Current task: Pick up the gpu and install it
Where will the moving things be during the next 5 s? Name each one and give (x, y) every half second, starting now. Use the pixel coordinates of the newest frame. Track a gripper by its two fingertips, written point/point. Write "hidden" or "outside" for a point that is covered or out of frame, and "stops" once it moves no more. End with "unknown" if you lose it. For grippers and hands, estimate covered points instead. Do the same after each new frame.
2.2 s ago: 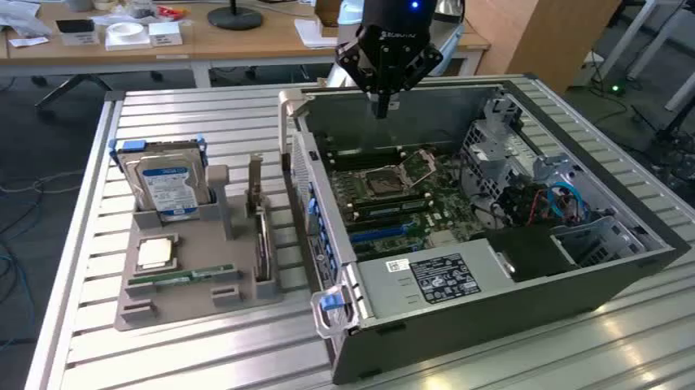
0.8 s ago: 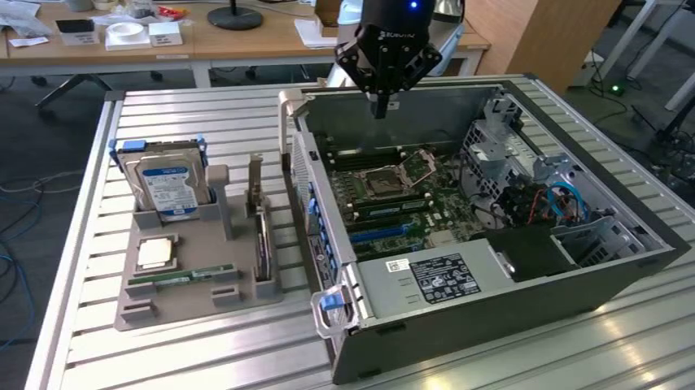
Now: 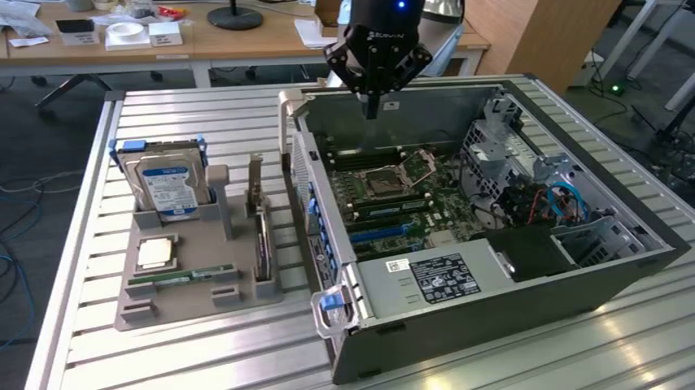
gripper: (368, 117)/(368, 117) (360, 118)/(360, 118) (352, 118)/(352, 119) (345, 119)/(345, 119) (338, 120)/(337, 120) (331, 121)/(330, 121) (322, 122)/(322, 122) (315, 122)/(314, 122) (307, 123)/(307, 123) (301, 124)/(300, 124) (296, 124)/(295, 124)

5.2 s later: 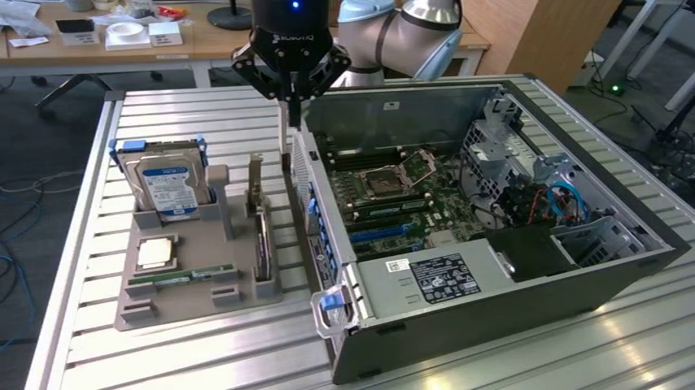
gripper: (294, 125)/(294, 125) (286, 126)/(285, 126) (274, 127)/(273, 128) (264, 129)/(263, 129) (255, 130)/(255, 130) (252, 130)/(252, 131) (252, 130)/(252, 131) (253, 133)/(252, 133) (254, 139)/(253, 139) (255, 146)/(254, 146) (255, 152)/(255, 152)

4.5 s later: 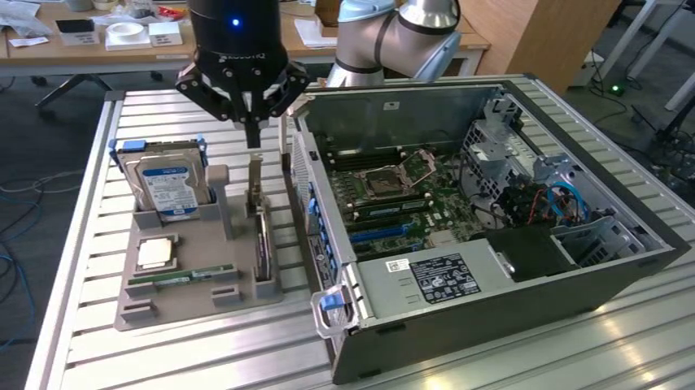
gripper: (255, 146)/(254, 146) (255, 152)/(255, 152) (255, 156)/(255, 156) (252, 158)/(251, 158) (251, 162)/(251, 162) (252, 163)/(251, 163) (252, 163)/(251, 163) (252, 163)/(251, 163) (256, 163)/(247, 164) (266, 161)/(236, 164) (266, 161)/(236, 164)

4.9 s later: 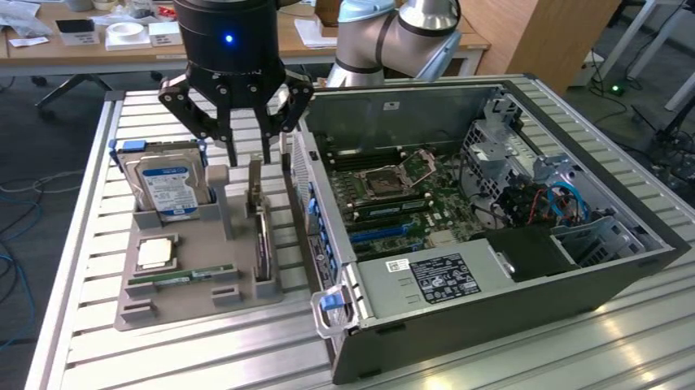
gripper: (266, 161)/(236, 164) (266, 161)/(236, 164) (266, 165)/(237, 168) (267, 171)/(238, 173) (267, 176)/(239, 179) (268, 182)/(240, 184) (268, 187)/(241, 189) (268, 191)/(241, 194) (268, 196)/(242, 199) (269, 200)/(243, 203) (269, 205)/(244, 207)

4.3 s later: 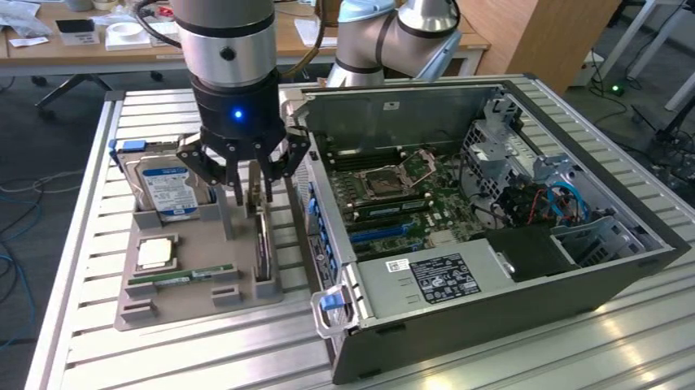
gripper: (269, 199)/(242, 201) (269, 203)/(243, 205) (269, 207)/(244, 210) (269, 210)/(244, 213) (269, 210)/(244, 213) (270, 213)/(245, 216) (270, 217)/(246, 220) (271, 218)/(246, 220) stops

